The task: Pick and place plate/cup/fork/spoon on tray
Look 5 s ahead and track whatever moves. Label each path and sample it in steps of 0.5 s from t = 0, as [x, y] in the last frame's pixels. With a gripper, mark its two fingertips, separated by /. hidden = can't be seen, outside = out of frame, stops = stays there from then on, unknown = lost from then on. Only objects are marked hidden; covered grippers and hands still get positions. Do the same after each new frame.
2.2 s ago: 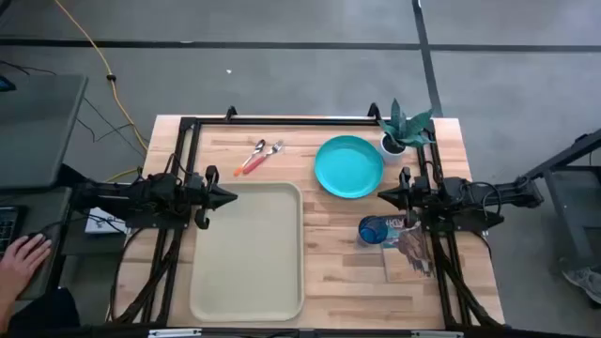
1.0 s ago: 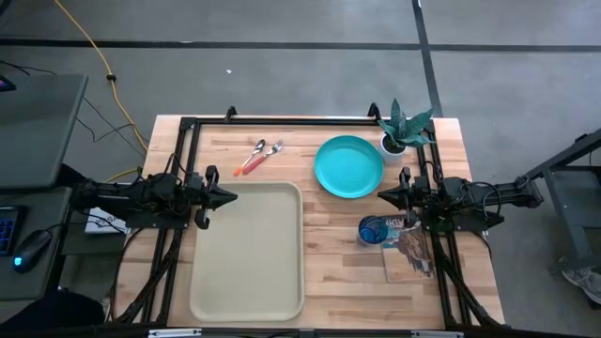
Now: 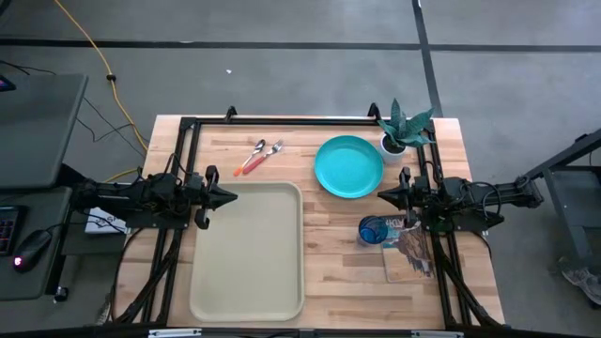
robot's left gripper: [237, 197]/[237, 198] [237, 197]/[237, 198] [237, 197]/[237, 197] [237, 197]/[237, 198] [237, 197]/[237, 197] [237, 197]/[237, 198] [237, 197]/[237, 198] [237, 197]/[237, 198] [230, 182]/[230, 182] [253, 182]/[253, 187] [296, 184]/[295, 197]

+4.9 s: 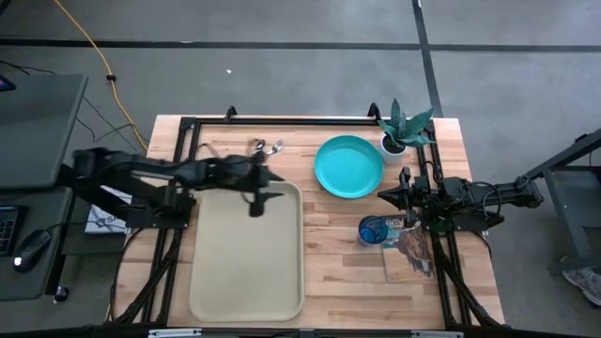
beige tray: [247, 252] [247, 252] [247, 252] [247, 252] [247, 252] [247, 252] [247, 252] [255, 250] [268, 249] [271, 252] [271, 253]
robot's left gripper: [286, 182]/[286, 195] [286, 218]/[281, 228] [272, 236]/[272, 237] [261, 226]/[261, 226] [260, 216]/[260, 216] [254, 205]/[254, 205] [248, 218]/[248, 218] [244, 218]/[244, 218] [244, 224]/[244, 224] [242, 237]/[242, 237] [244, 237]/[244, 237]
robot's right gripper: [379, 194]/[379, 194] [379, 194]/[379, 194] [379, 194]/[379, 194] [403, 192]/[403, 192] [347, 227]/[347, 227] [302, 262]/[302, 262] [291, 280]/[291, 280] [308, 270]/[308, 270] [329, 239]/[329, 239] [324, 217]/[324, 217] [328, 266]/[328, 266]

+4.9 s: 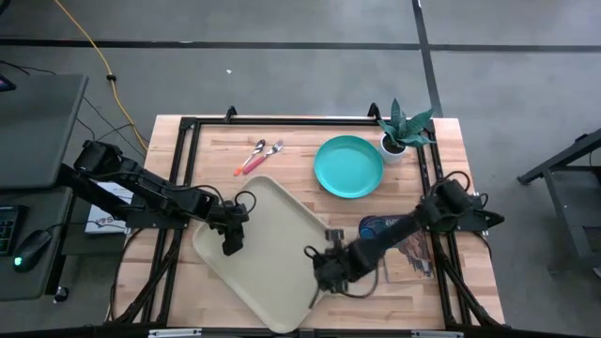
beige tray: [271, 253] [269, 250] [271, 244] [273, 238] [274, 232] stops
turquoise plate: [348, 166] [348, 166] [347, 163] [347, 160] [346, 157] [346, 157] [346, 157] [346, 157] [346, 157] [346, 157] [346, 152]
robot's left gripper: [243, 237]/[244, 237] [243, 237]/[243, 237] [239, 249]/[239, 249] [246, 272]/[246, 272] [253, 273]/[253, 273] [257, 243]/[257, 243] [259, 214]/[259, 214] [260, 210]/[260, 210] [260, 210]/[260, 210] [260, 210]/[260, 210] [259, 205]/[259, 205]
robot's right gripper: [325, 259]/[325, 259] [330, 256]/[330, 256] [332, 225]/[332, 225] [332, 217]/[332, 217] [331, 208]/[331, 208] [333, 197]/[333, 197] [350, 196]/[352, 191] [356, 195]/[359, 185] [354, 195]/[356, 185] [355, 194]/[356, 185] [355, 186]/[355, 186]

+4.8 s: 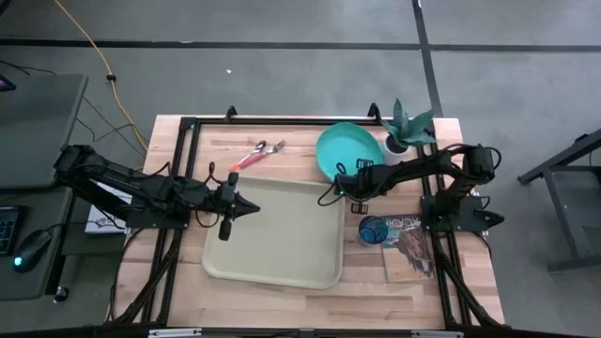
turquoise plate: [349, 153] [342, 149] [321, 174] [300, 199] [280, 224] stops
plant in white pot: [405, 133] [417, 134] stops
robot's right gripper: [356, 187]/[356, 186] [339, 183]/[339, 183] [299, 218]/[299, 218] [289, 251]/[289, 251] [298, 257]/[298, 256] [286, 266]/[285, 262] [285, 264]/[282, 256] [324, 241]/[324, 232] [373, 219]/[380, 214] [380, 224]/[386, 220] [380, 224]/[387, 219]

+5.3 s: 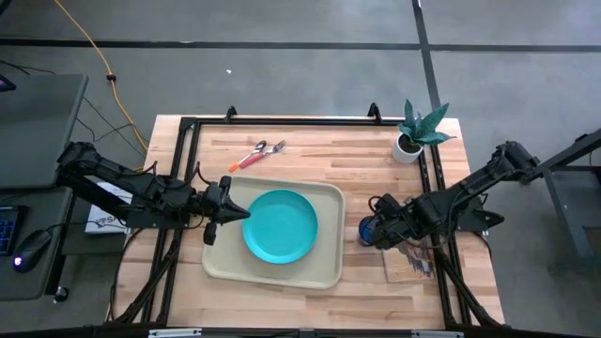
blue translucent cup: [372, 231] [372, 231] [371, 232] [367, 230] [348, 211] [329, 204] [328, 207] stops
robot's left gripper: [250, 216]/[250, 216] [250, 216]/[250, 216] [250, 216]/[250, 216] [250, 216]/[250, 216] [250, 216]/[250, 216] [250, 216]/[250, 216] [250, 216]/[250, 216] [250, 216]/[250, 216] [250, 216]/[250, 216] [250, 216]/[250, 216] [256, 195]/[256, 195]
robot's right gripper: [378, 227]/[384, 222] [375, 229]/[381, 224] [376, 229]/[380, 225] [379, 224]/[379, 224] [352, 201]/[352, 201] [335, 191]/[335, 191] [333, 195]/[333, 195] [328, 196]/[328, 196] [327, 199]/[328, 198] [327, 196]/[331, 189] [346, 183]/[354, 171]

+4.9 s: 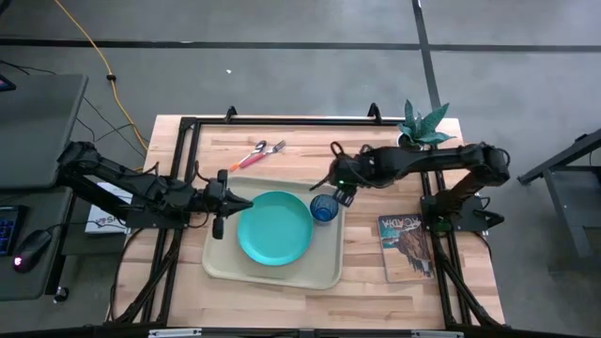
pink-handled fork: [262, 155] [262, 155] [262, 155] [262, 155] [262, 155] [263, 155] [263, 155] [265, 150] [255, 170] [246, 229] [264, 237]
robot's left gripper: [253, 204]/[253, 204] [258, 156]/[261, 161] [261, 150]/[266, 156] [262, 151]/[267, 157] [263, 149]/[267, 156] [263, 152]/[266, 158] [262, 155]/[262, 155] [268, 147]/[268, 147] [249, 177]/[249, 177] [225, 221]/[225, 221] [231, 218]/[231, 218]
robot's right gripper: [341, 182]/[349, 171] [348, 190]/[356, 180] [342, 194]/[349, 184] [340, 193]/[347, 183] stops

